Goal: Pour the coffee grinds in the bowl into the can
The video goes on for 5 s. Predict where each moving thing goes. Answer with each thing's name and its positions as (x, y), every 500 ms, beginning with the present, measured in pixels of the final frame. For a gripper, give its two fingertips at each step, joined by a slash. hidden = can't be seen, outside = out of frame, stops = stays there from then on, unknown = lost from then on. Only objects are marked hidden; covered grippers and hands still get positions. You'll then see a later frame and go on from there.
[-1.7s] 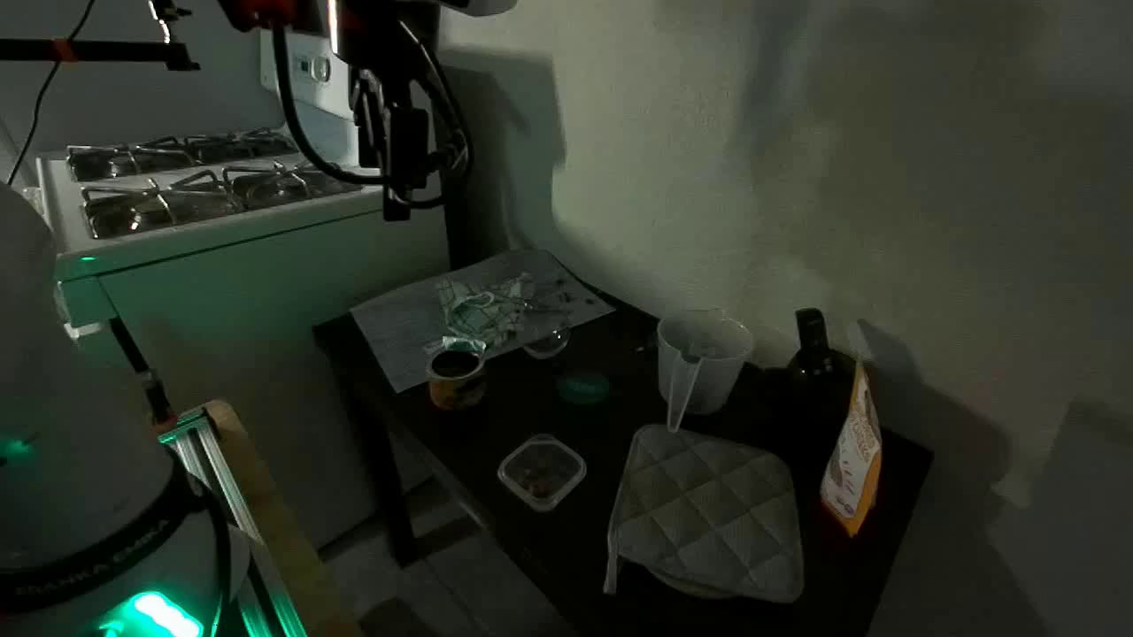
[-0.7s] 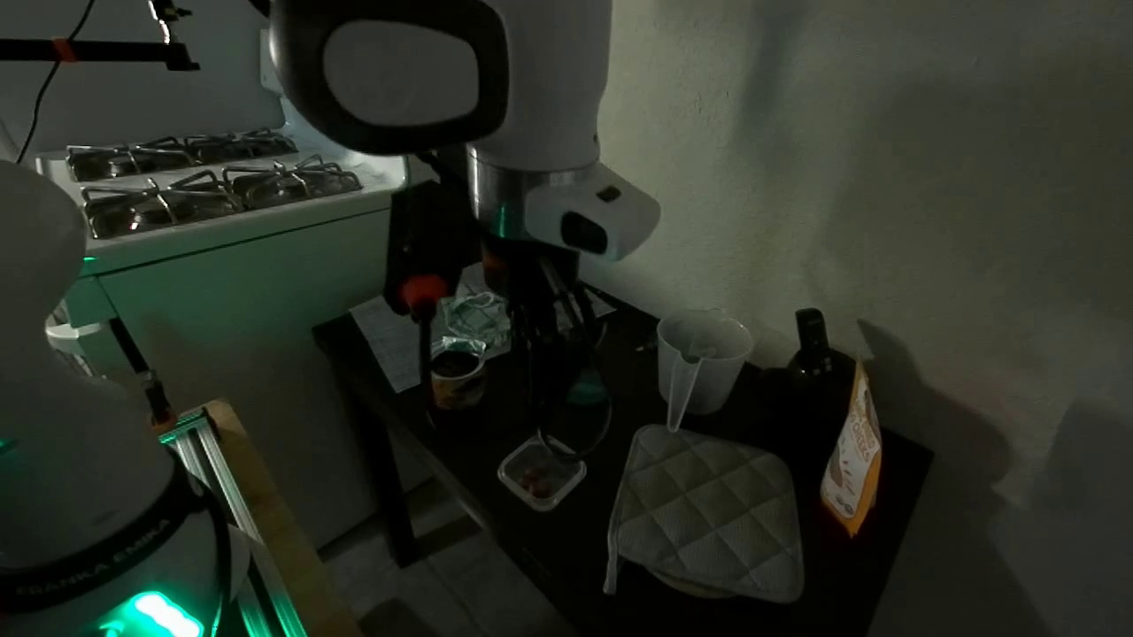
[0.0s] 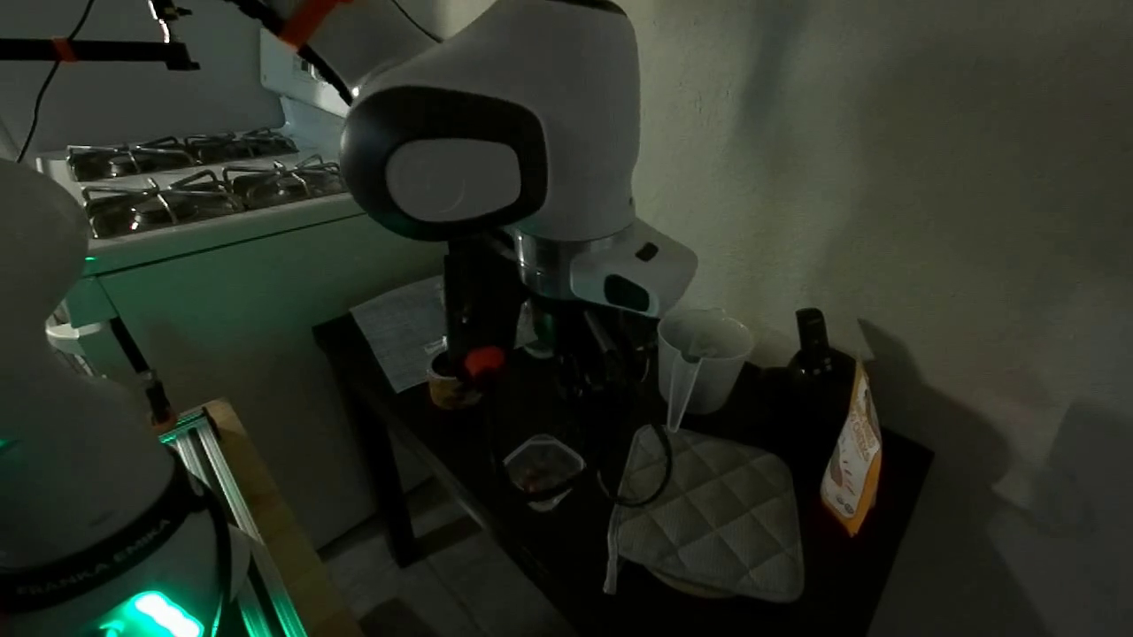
clear plastic bowl: (542, 472) (542, 472) (542, 472) (542, 472) (542, 472) (547, 467) (550, 450) (552, 430) (554, 410) (548, 395) (544, 379)
gripper: (591, 451)/(569, 387) (594, 462)/(572, 400) (563, 511)/(545, 444) (547, 535)/(533, 473) (547, 516)/(541, 494) (554, 502)/(552, 496) (568, 474)/(564, 470) (589, 439)/(582, 438) (590, 424)/(584, 422) (582, 403)/(575, 402) (578, 385)/(571, 385)

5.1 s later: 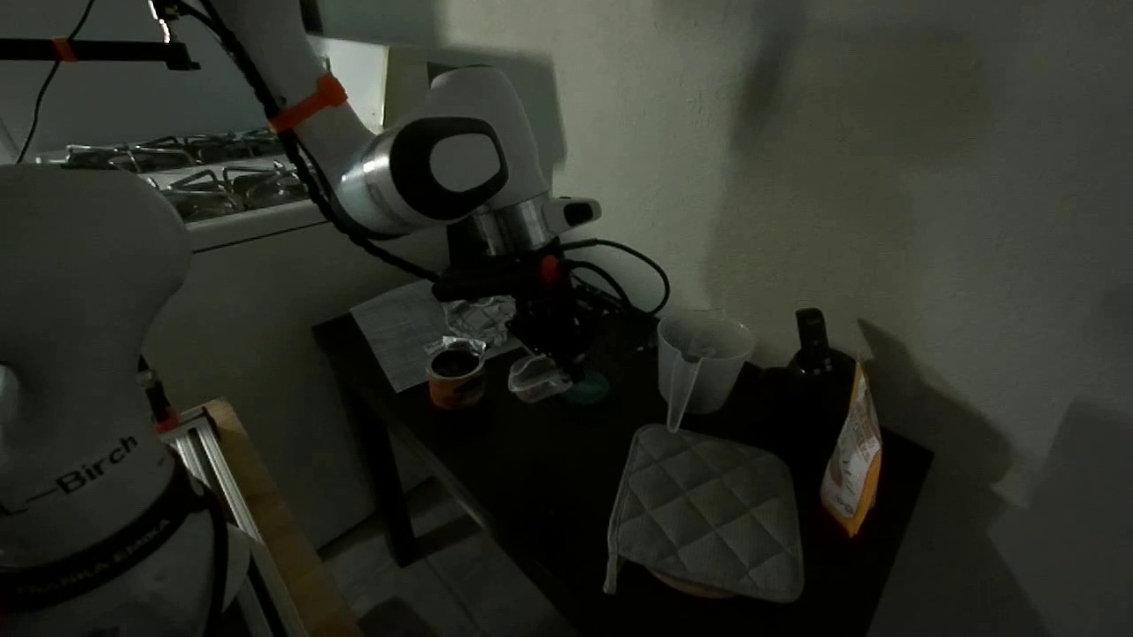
clear plastic bowl: (540, 375) (517, 354) (478, 333) (465, 331) (470, 327) (474, 322) (471, 315) (472, 305) (467, 296) (460, 287) (453, 280)
gripper: (575, 381)/(568, 381) (545, 352)/(539, 353) (514, 329)/(508, 331) (498, 320)/(492, 324) (501, 303)/(496, 308) (504, 293)/(500, 299) (498, 283)/(493, 288) (499, 269)/(495, 275) (493, 256)/(489, 263) (489, 247)/(485, 253) (482, 244)/(478, 251)

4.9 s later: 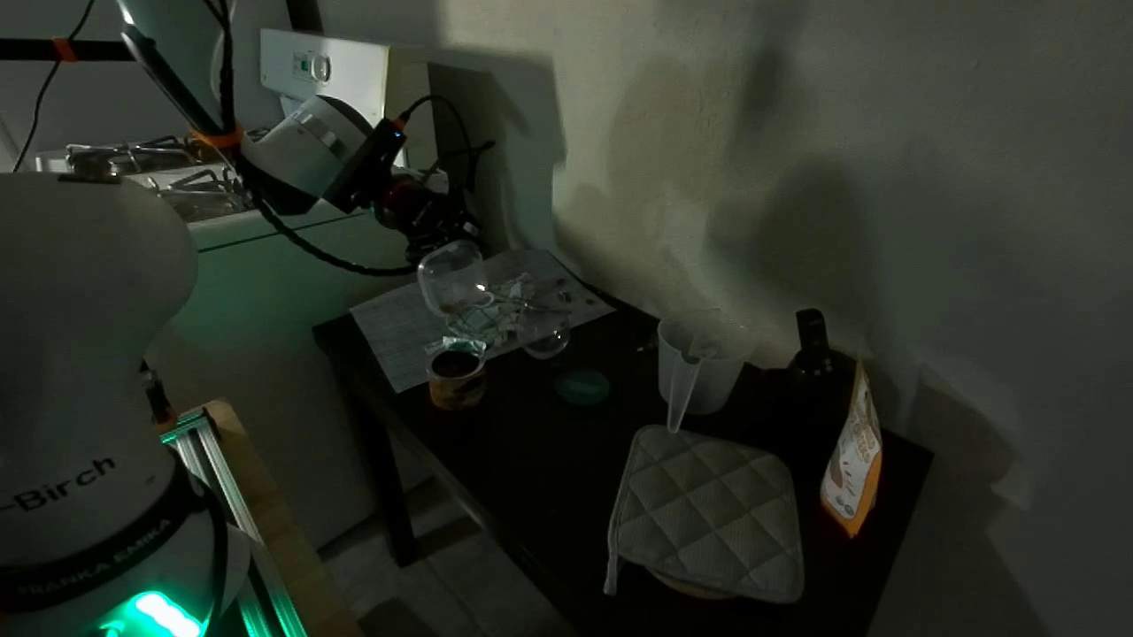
clear plastic bowl: (453, 280) (455, 282) (456, 285) (458, 283) (460, 280) (468, 286) (478, 295) (492, 311) (518, 339) (553, 349) (566, 360)
gripper: (483, 243)/(479, 250) (484, 248)/(479, 254) (490, 250)/(485, 256) (480, 256)/(476, 262) (487, 246)/(483, 252) (490, 245)/(486, 250) (521, 255)/(516, 261) (523, 272)/(517, 278) (548, 330)/(542, 334) (605, 330)/(598, 332) (601, 349)/(595, 349)

